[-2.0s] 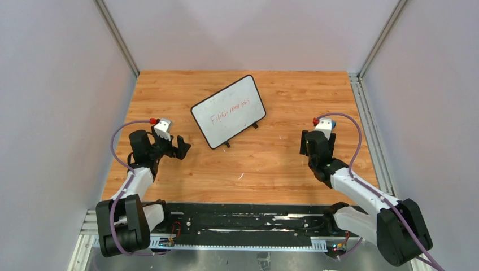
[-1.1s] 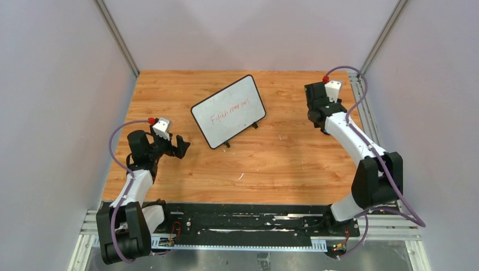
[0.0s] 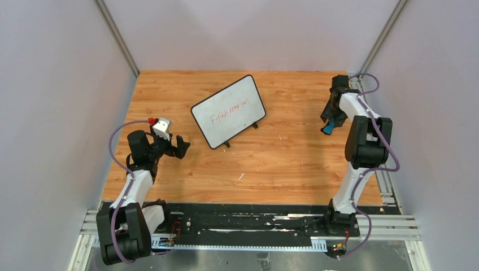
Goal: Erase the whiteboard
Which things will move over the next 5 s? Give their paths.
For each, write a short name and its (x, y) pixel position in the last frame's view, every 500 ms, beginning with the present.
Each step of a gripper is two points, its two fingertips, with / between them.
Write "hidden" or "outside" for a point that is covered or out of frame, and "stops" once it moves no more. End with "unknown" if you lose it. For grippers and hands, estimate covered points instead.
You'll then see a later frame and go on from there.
blue eraser: (329, 127) (329, 127) (329, 127) (329, 127) (325, 125) (308, 129) (291, 126) (287, 124) stops
left gripper: (190, 144)/(180, 135) (190, 144)/(180, 135) (190, 144)/(180, 135) (190, 144)/(180, 135) (189, 144)/(179, 135) (189, 144)/(179, 135) (191, 136)/(180, 128) (195, 128)/(185, 120) (198, 123)/(189, 117) (199, 120)/(191, 114) (202, 118)/(194, 114)
right gripper: (322, 118)/(340, 127) (323, 122)/(339, 130) (324, 123)/(337, 130) (324, 124)/(334, 129) (320, 123)/(330, 127) (305, 126)/(311, 134) (288, 121)/(290, 133) (285, 119)/(286, 131) stops

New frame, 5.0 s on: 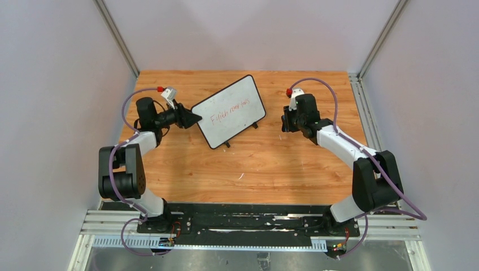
blue eraser: (285, 123) (285, 123) (285, 123) (280, 114) (271, 100) (254, 94) (251, 94) (239, 102) (247, 100) (253, 100) (243, 106)
right gripper: (283, 117)/(284, 130) (283, 117)/(284, 130) (283, 117)/(284, 130) (278, 108)/(280, 122) (270, 93)/(273, 108) (254, 88)/(257, 101) (252, 88)/(255, 102) (239, 97)/(244, 110) (248, 94)/(252, 107) (253, 93)/(256, 107) (243, 100)/(247, 113)

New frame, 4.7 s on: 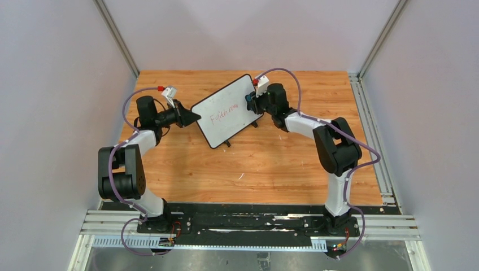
blue eraser: (251, 101) (236, 110) (246, 104) (245, 102) (227, 112) (232, 110) (238, 105) (225, 113) (214, 120) (222, 115) (225, 110)
right gripper: (251, 95)/(254, 109) (236, 104)/(241, 117) (246, 97)/(250, 111) (245, 96)/(249, 110) (227, 106)/(231, 120) (232, 104)/(236, 117) (238, 99)/(242, 113) (225, 107)/(229, 121) (214, 114)/(219, 128) (222, 108)/(226, 122) (225, 104)/(230, 118)

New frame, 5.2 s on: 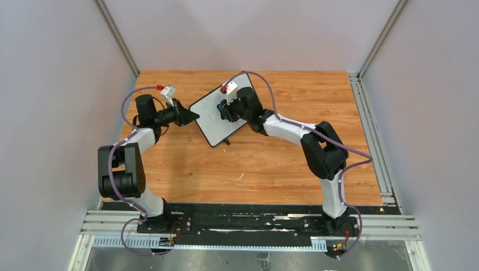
blue eraser: (223, 110) (205, 122) (212, 117) (221, 111) (218, 114) (215, 121) (220, 125) (241, 111) (269, 101) (294, 113) (311, 128)
right gripper: (223, 104)/(228, 118) (205, 116)/(210, 129) (212, 111)/(216, 124) (221, 105)/(225, 118) (219, 108)/(223, 122) (216, 115)/(219, 129) (221, 118)/(224, 132) (242, 104)/(245, 118) (269, 94)/(271, 109) (293, 107)/(294, 119) (307, 125)/(316, 126)

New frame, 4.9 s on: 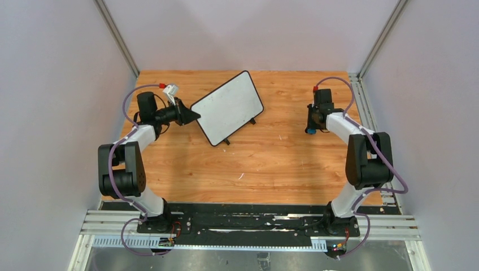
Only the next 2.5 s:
left gripper: (201, 116)/(198, 114) (201, 116)/(198, 114) (201, 116)/(197, 114) (202, 119)/(194, 113) (204, 122)/(193, 115) (196, 126)/(185, 116)

